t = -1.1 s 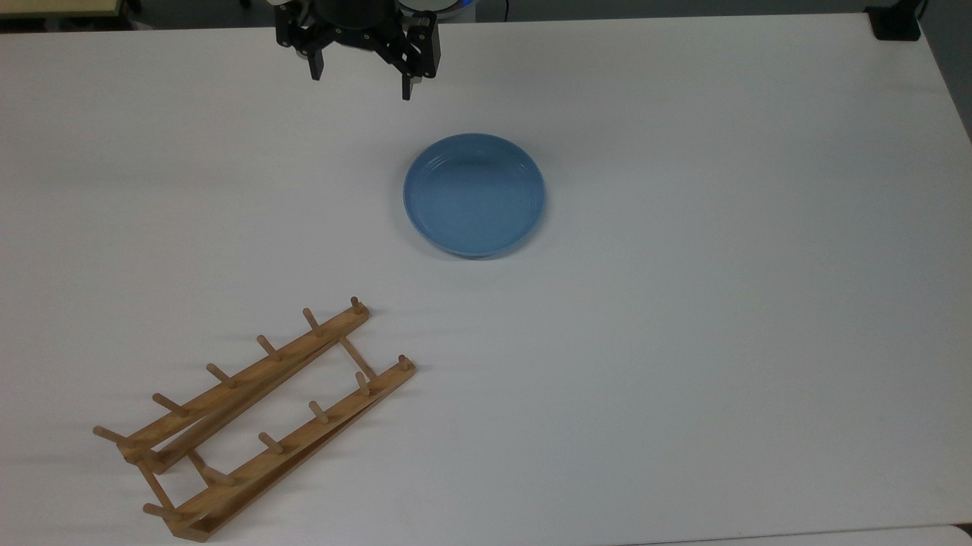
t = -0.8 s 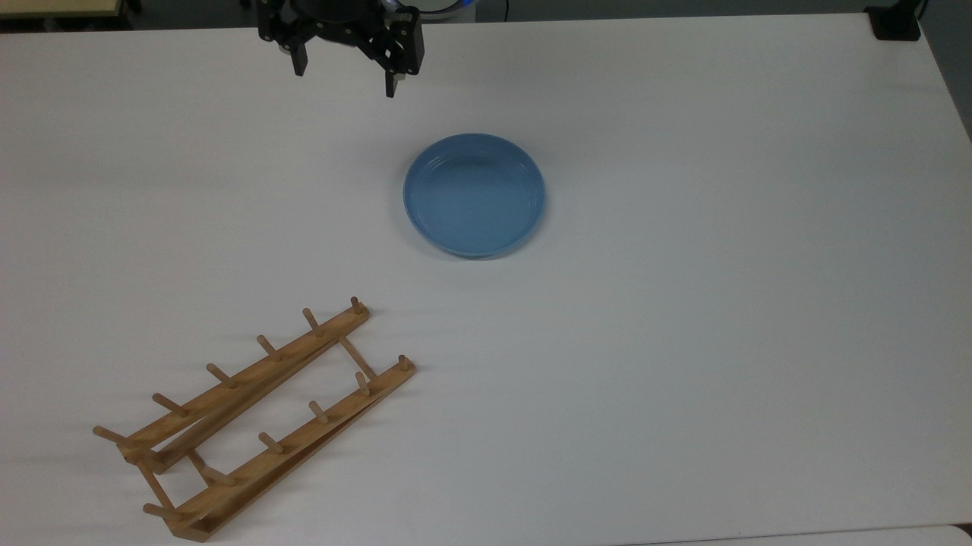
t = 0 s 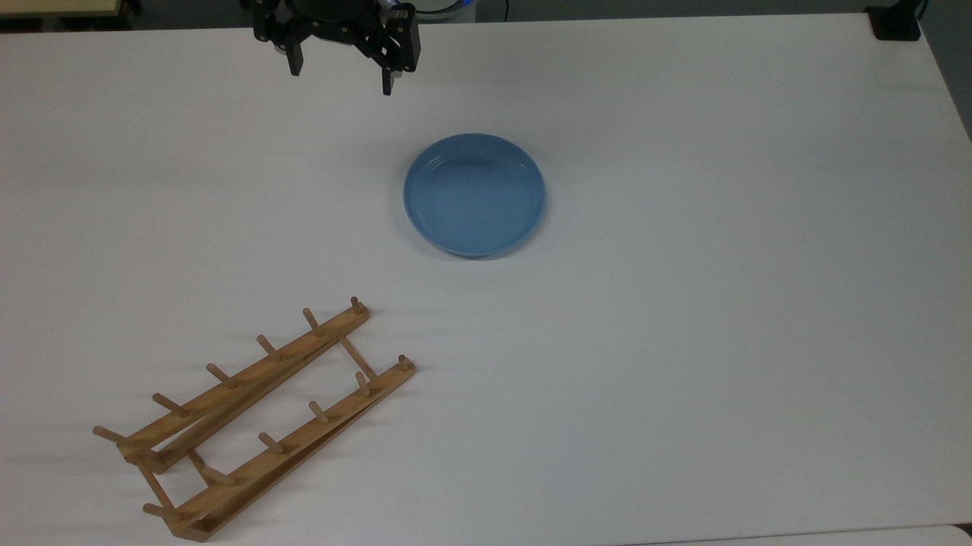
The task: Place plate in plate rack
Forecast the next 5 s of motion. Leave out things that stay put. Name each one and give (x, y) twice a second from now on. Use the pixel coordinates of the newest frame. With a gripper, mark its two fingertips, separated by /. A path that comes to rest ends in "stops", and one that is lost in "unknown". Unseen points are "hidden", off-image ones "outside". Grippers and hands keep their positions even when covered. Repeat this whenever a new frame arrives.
blue plate: (474, 196) (474, 196) (474, 196) (474, 196) (474, 196) (472, 203) (464, 216) (425, 245) (339, 296) (275, 330) (267, 344)
black two-finger gripper: (295, 74)/(386, 94) (304, 90)/(394, 98) (328, 136)/(409, 132) (356, 178)/(421, 176) (390, 198)/(420, 200) (401, 209)/(411, 210) (386, 215)/(396, 215) (335, 224)/(347, 223) (243, 251)/(258, 250) (181, 274)/(198, 273) (180, 284)/(196, 286)

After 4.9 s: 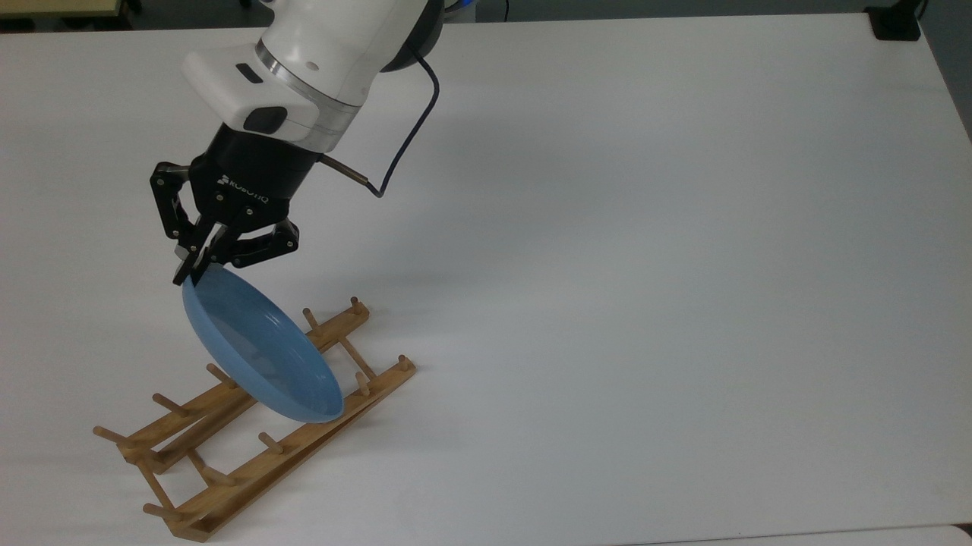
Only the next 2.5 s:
blue plate: (264, 343) (286, 352) (301, 353) stops
black two-finger gripper: (176, 282)/(193, 284) (202, 299)/(219, 299) (201, 303)/(261, 324) (257, 281)/(353, 322) (313, 184)/(407, 214) (328, 85)/(418, 102)

